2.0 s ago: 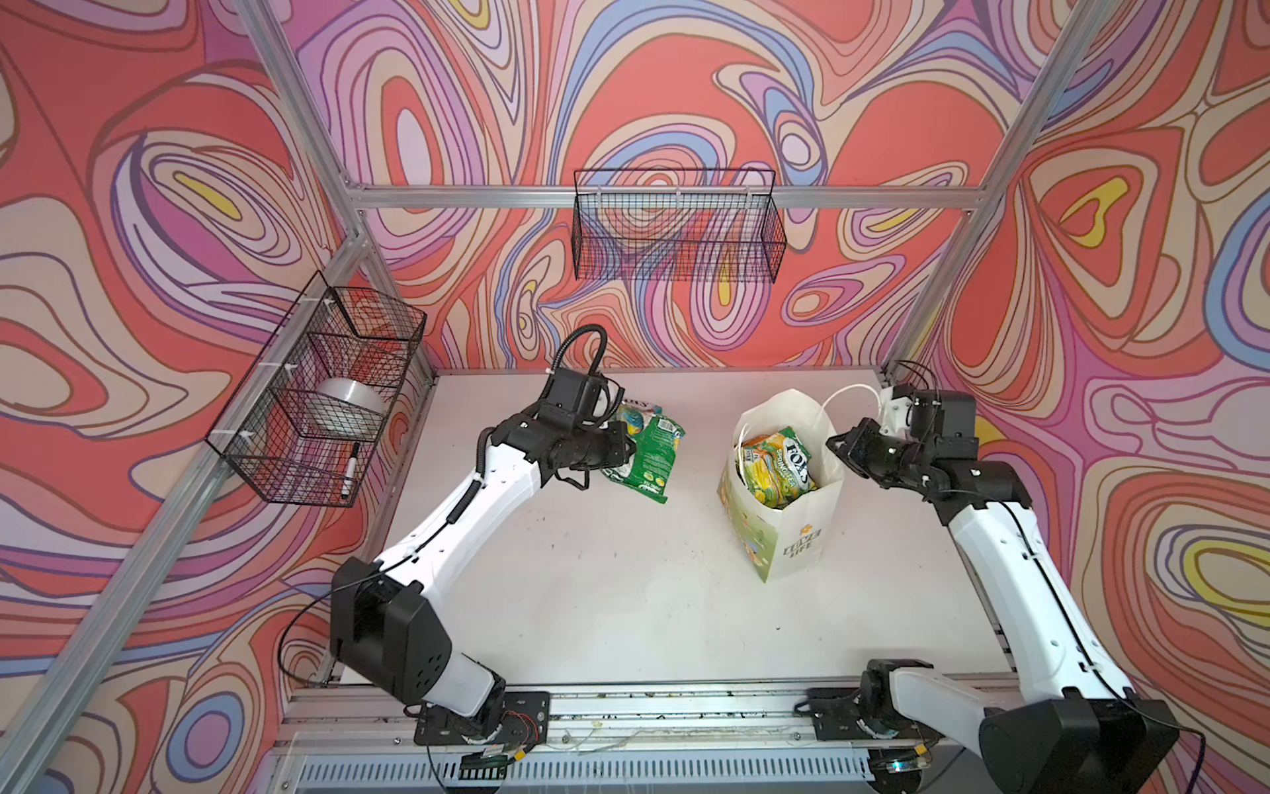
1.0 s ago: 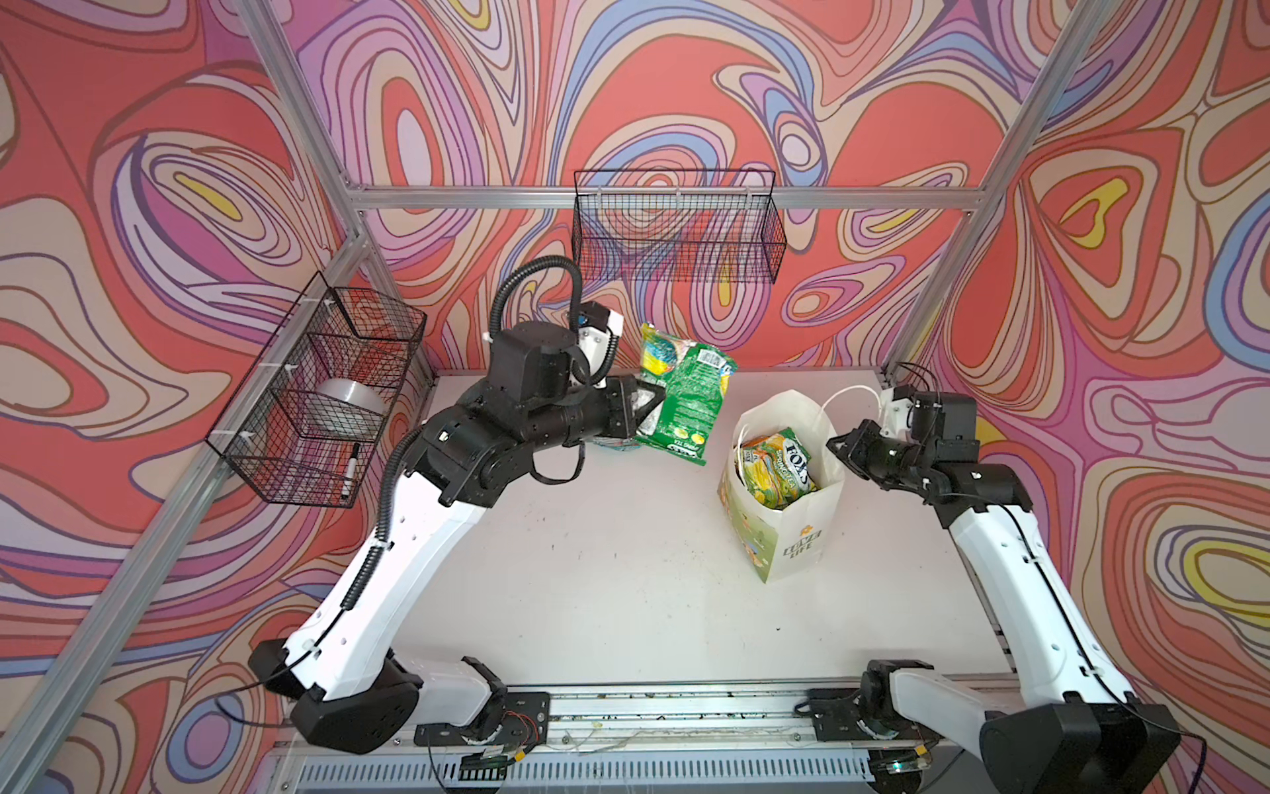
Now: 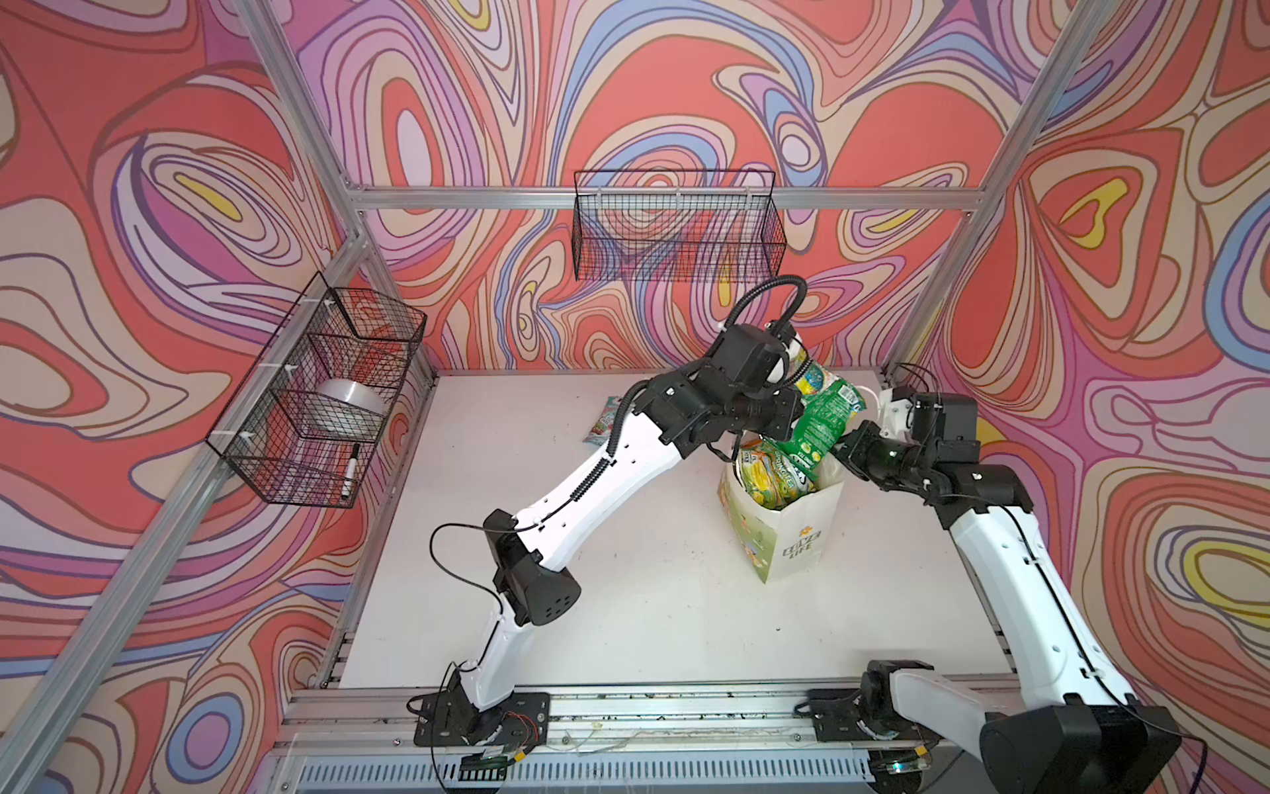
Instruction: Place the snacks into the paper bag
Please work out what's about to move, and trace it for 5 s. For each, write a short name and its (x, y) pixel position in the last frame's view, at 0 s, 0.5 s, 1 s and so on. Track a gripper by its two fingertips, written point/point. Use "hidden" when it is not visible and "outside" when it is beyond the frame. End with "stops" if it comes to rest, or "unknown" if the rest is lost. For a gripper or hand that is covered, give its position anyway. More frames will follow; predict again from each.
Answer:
green snack packet: (814, 423) (802, 447) (805, 486) hidden hidden hidden hidden hidden hidden hidden hidden
white paper bag: (780, 488) (780, 490) (785, 494) (790, 496) (790, 496) (790, 496) (733, 493) (706, 496) stops
robot's left gripper: (794, 408)/(799, 409) (781, 428)/(785, 429) (782, 483)/(787, 486) (784, 447)/(820, 464) (717, 445)/(778, 477) (745, 475)/(746, 475) (703, 432)/(703, 432) (658, 434)/(658, 434) (631, 415)/(692, 435) (555, 413)/(615, 414) (601, 411)/(645, 408)
robot's right gripper: (827, 443)/(827, 443) (829, 443)/(829, 443) (841, 452)/(841, 452) (845, 448)/(845, 448) (842, 447)/(842, 447) (839, 444)/(839, 444) (797, 440)/(797, 440) (766, 453)/(766, 453) stops

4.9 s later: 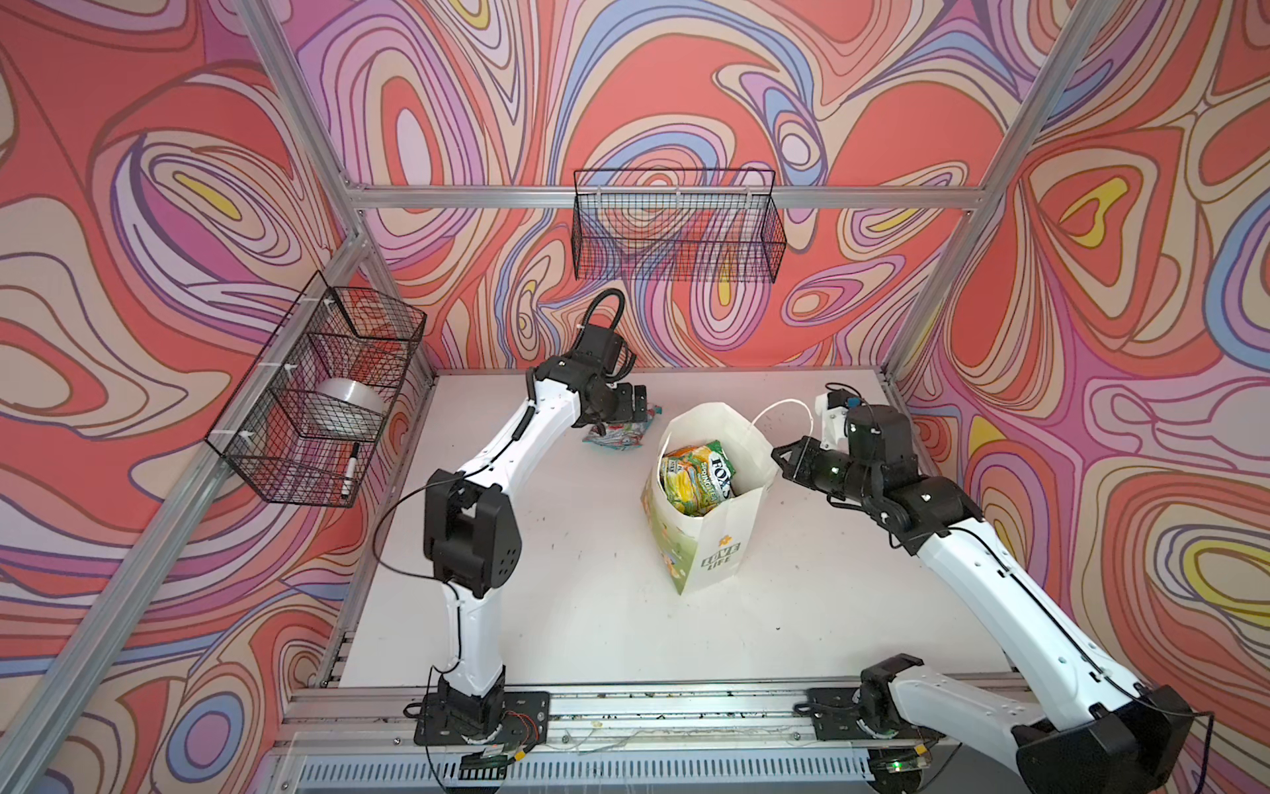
teal Fox's candy packet: (623, 421) (623, 421) (623, 421) (616, 423) (604, 406) (595, 367) (683, 372) (750, 410) (749, 448) (732, 472) (719, 481)
robot's left gripper: (598, 416)/(643, 412) (607, 422)/(648, 426) (606, 428)/(639, 432) (618, 423)/(618, 423) (601, 412)/(601, 412) (570, 389)/(571, 388) (651, 381)/(652, 381) (751, 442)/(752, 442) (724, 455)/(724, 455) (703, 468)/(703, 469) (688, 464)/(704, 478)

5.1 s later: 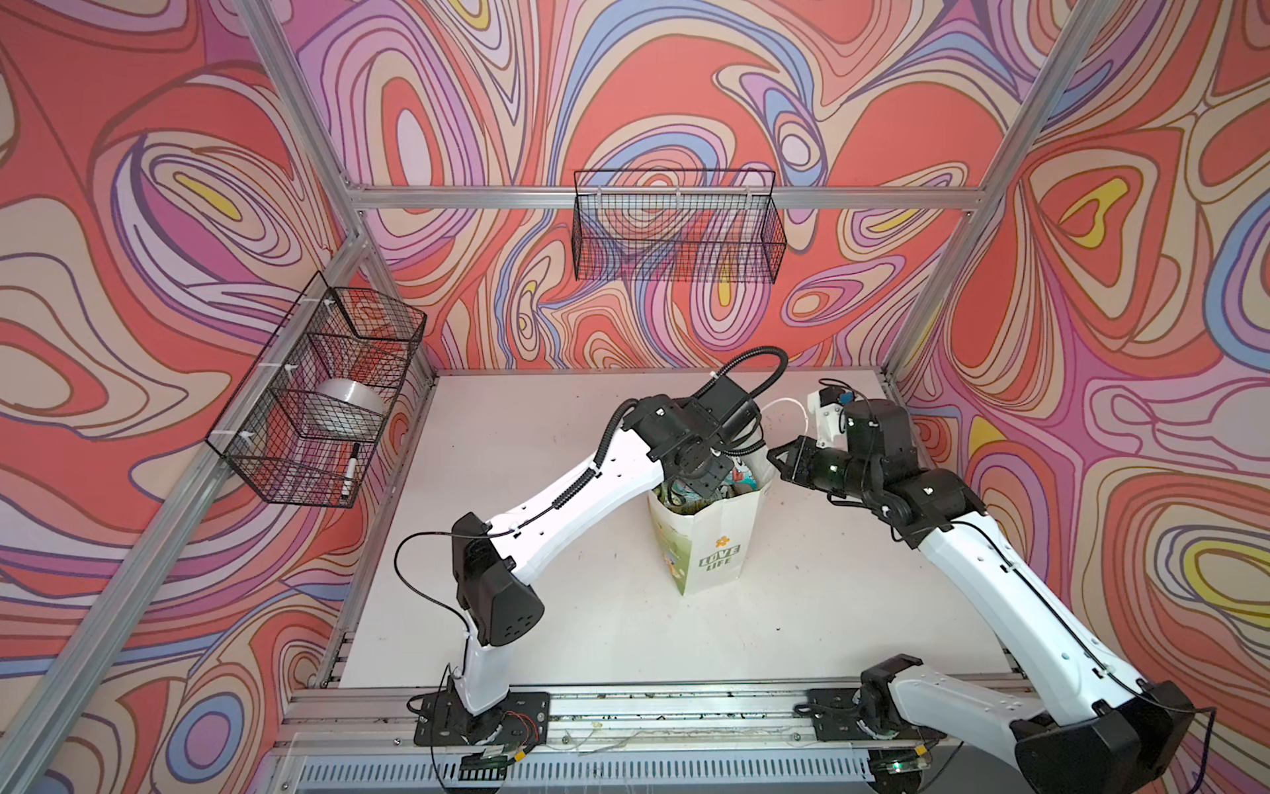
teal Fox's candy packet: (716, 482) (708, 482) (707, 484) (705, 482) (706, 477) (707, 476) (706, 471) (704, 445) (669, 441) (677, 457) (677, 457)
white paper bag: (710, 498) (710, 498) (710, 498) (709, 498) (708, 498) (708, 498) (706, 493) (696, 466) (669, 464) (675, 482) (675, 482)
robot's left gripper: (688, 458)/(708, 474) (713, 432)/(727, 439) (724, 460)/(729, 463) (718, 475)/(726, 480) (687, 404)/(735, 425) (611, 426)/(671, 451) (638, 446)/(638, 446) (667, 389)/(667, 389) (623, 397)/(623, 397) (614, 407)/(623, 407) (587, 398)/(644, 396)
robot's right gripper: (769, 454)/(769, 454) (770, 454)/(770, 454) (771, 455)/(771, 455) (772, 456)/(772, 456) (766, 438)/(782, 443) (769, 413)/(799, 421) (777, 413)/(777, 413) (730, 394)/(730, 394) (717, 379)/(717, 379) (707, 388)/(715, 391) (703, 375)/(739, 388)

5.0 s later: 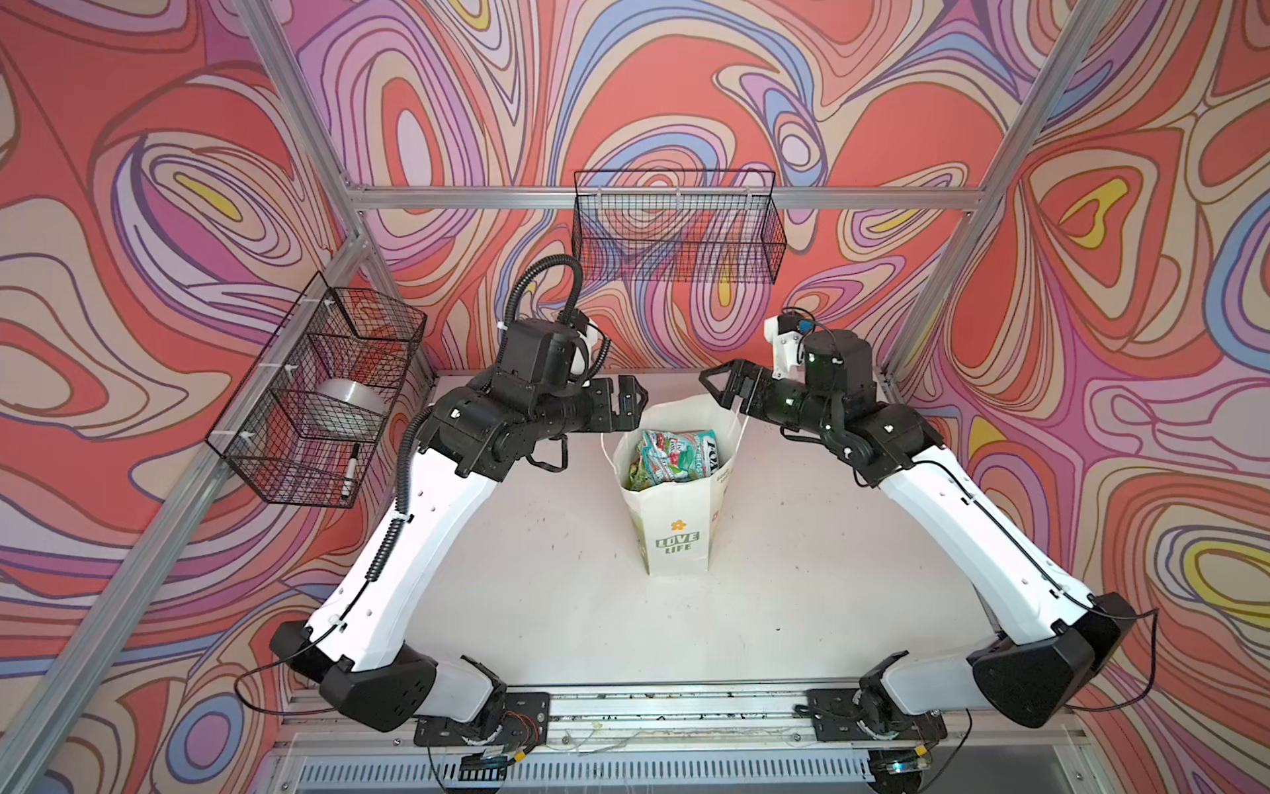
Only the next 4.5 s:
robot's left gripper: (587, 398)/(644, 396) (583, 398)/(638, 400) (535, 416)/(595, 413) (478, 495)/(533, 479) (462, 493)/(512, 477) (476, 495)/(526, 485) (489, 487)/(538, 482) (476, 492)/(526, 486) (472, 483)/(520, 476) (489, 480)/(536, 479)
robot's right gripper: (703, 375)/(739, 388) (732, 376)/(773, 394) (787, 363)/(836, 378) (802, 449)/(853, 462) (810, 445)/(858, 456) (803, 443)/(851, 448) (802, 458)/(848, 463) stops

